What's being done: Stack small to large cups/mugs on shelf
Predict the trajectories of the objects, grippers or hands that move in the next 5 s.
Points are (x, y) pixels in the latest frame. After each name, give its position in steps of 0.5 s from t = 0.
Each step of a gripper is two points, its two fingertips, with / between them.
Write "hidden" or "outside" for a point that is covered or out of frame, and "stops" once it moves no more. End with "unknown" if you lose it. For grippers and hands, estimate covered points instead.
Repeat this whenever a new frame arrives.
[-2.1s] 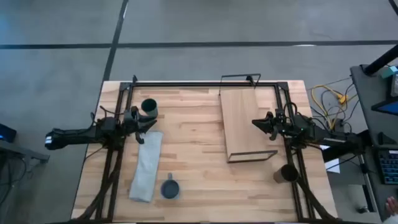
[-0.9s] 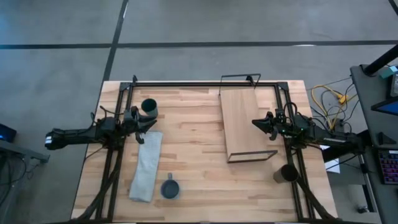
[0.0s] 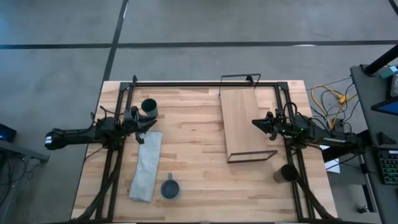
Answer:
robot's left gripper: (158, 120)/(158, 122) (157, 119)/(158, 121) (156, 116)/(156, 118) (157, 119)/(157, 121) (161, 117)/(161, 120) (161, 136)/(162, 138) (164, 156)/(164, 158) (165, 169)/(165, 171) (164, 173)/(165, 175) (164, 182)/(165, 184) (166, 179)/(167, 182)
robot's right gripper: (253, 122)/(252, 121) (253, 121)/(253, 120) (255, 118)/(254, 118) (262, 107)/(262, 106) (257, 99)/(257, 97) (246, 102)/(247, 101) stops

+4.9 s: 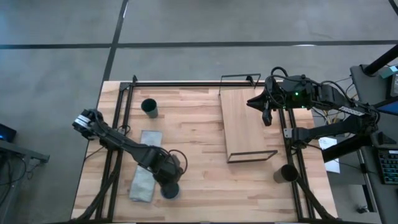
blue-gray mug: (170, 189) (170, 189) (170, 189) (172, 192) (173, 194) (173, 195) (173, 195) (173, 195) (172, 193) (177, 166) (194, 134)
robot's left gripper: (166, 180)/(167, 183) (166, 179)/(167, 181) (164, 179)/(165, 182) (164, 181)/(165, 184) (167, 187)/(168, 190) (167, 188)/(168, 190) (168, 187)/(169, 189) (169, 187)/(170, 190) (170, 188)/(170, 188) (174, 158)/(174, 158) (193, 114)/(193, 114)
robot's right gripper: (247, 103)/(247, 102) (247, 103)/(247, 102) (247, 103)/(247, 102) (247, 104)/(247, 102) (247, 103)/(247, 102) (247, 104)/(247, 102) (247, 104)/(247, 102) (247, 104)/(247, 102) (247, 104)/(247, 102) (247, 104)/(247, 102) (250, 95)/(250, 93)

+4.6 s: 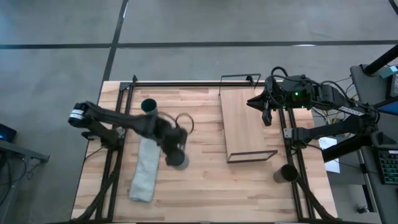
blue-gray mug: (178, 159) (198, 127) (217, 102) (233, 101) (234, 103) (234, 102) (234, 102) (234, 101) (234, 100) stops
robot's left gripper: (177, 150)/(177, 150) (195, 107)/(195, 107) (217, 93)/(217, 93) (231, 93)/(231, 93) (231, 95)/(231, 95) (232, 94)/(232, 94) (232, 94)/(232, 94) (231, 93)/(231, 93) (231, 91)/(231, 91) (231, 91)/(231, 91) (231, 87)/(231, 87)
robot's right gripper: (247, 103)/(247, 102) (251, 93)/(252, 92) (261, 86)/(262, 85) (268, 87)/(270, 86) (267, 89)/(269, 89) (262, 92)/(263, 91) (263, 92)/(264, 91) (260, 92)/(262, 92) (260, 89)/(262, 88) (260, 88)/(261, 88) (263, 82)/(265, 82)

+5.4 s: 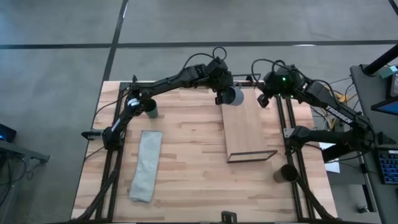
blue-gray mug: (233, 95) (233, 95) (233, 94) (233, 94) (233, 95) (233, 98) (234, 101) (236, 105) stops
robot's left gripper: (230, 87)/(230, 87) (230, 87)/(230, 87) (230, 86)/(230, 86) (230, 85)/(230, 85) (230, 86)/(230, 86) (231, 89)/(231, 89) (233, 92)/(233, 92) (236, 96)/(236, 96) (237, 99)/(237, 99) (237, 99)/(237, 99) (237, 95)/(236, 96)
robot's right gripper: (257, 87)/(258, 86) (255, 87)/(257, 85) (254, 90)/(259, 84) (253, 90)/(259, 84) (252, 88)/(259, 83) (251, 88)/(258, 84) (248, 95)/(251, 86) (244, 102)/(245, 94) (243, 102)/(244, 95) (244, 100)/(244, 98) (244, 99)/(244, 98)

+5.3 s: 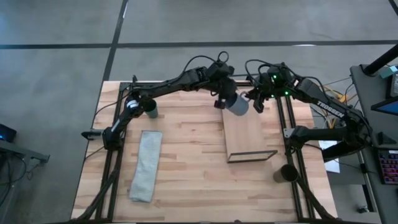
blue-gray mug: (238, 105) (248, 106) (248, 103) (243, 101) (239, 100) (239, 98) (238, 96) (239, 99) stops
robot's left gripper: (236, 88)/(235, 92) (234, 84)/(234, 88) (234, 77)/(234, 82) stops
robot's right gripper: (245, 96)/(245, 95) (249, 94)/(250, 93) (249, 91)/(249, 91) (246, 89)/(246, 89) (244, 90)/(244, 90) (244, 88)/(244, 88) (246, 89)/(246, 89) (249, 93)/(249, 93) stops

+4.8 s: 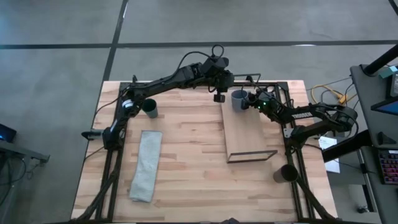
robot's left gripper: (233, 79)/(233, 84) (233, 79)/(233, 84) (233, 79)/(233, 84) (232, 78)/(232, 83) (232, 78)/(232, 82) (232, 77)/(232, 82) (232, 77)/(232, 82) (231, 76)/(231, 81) (231, 76)/(231, 81) (231, 76)/(231, 81) (224, 81)/(224, 85)
robot's right gripper: (248, 94)/(248, 94) (248, 94)/(248, 94) (247, 92)/(247, 92) (247, 91)/(247, 91) (246, 91)/(247, 91) (246, 93)/(248, 92) (247, 93)/(248, 93) (249, 95)/(251, 94) (251, 97)/(252, 96) (248, 103)/(250, 102) (243, 114)/(243, 113)

